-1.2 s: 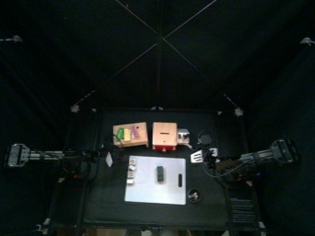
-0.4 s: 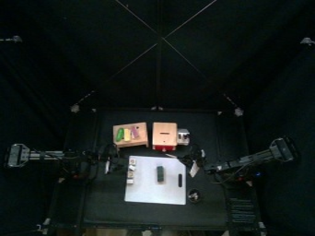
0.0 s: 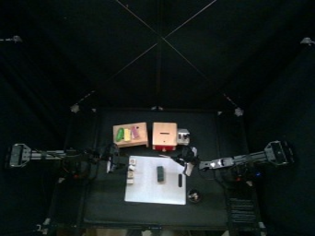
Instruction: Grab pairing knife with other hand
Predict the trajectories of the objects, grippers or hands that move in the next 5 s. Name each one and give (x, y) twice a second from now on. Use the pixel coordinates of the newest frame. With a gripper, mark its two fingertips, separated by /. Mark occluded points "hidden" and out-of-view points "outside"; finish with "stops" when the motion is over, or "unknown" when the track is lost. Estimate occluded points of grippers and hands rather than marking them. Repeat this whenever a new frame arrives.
paring knife: (169, 157) (165, 157) (160, 163) (157, 163) (157, 160) (156, 159) (157, 157) (157, 159) stops
robot's left gripper: (129, 156)/(128, 167) (135, 154)/(134, 165) (138, 151)/(138, 163) (138, 153)/(138, 164) (141, 156)/(140, 167) (146, 157)/(146, 168) (147, 157)/(146, 168) (147, 157)/(147, 167) (147, 157)/(147, 166) stops
robot's right gripper: (174, 161)/(175, 157) (171, 160)/(172, 157) (165, 166)/(166, 162) (162, 162)/(163, 160) (162, 161)/(162, 159) (161, 162)/(161, 158) (163, 159)/(163, 156) (162, 161)/(162, 158) (163, 163)/(163, 160) stops

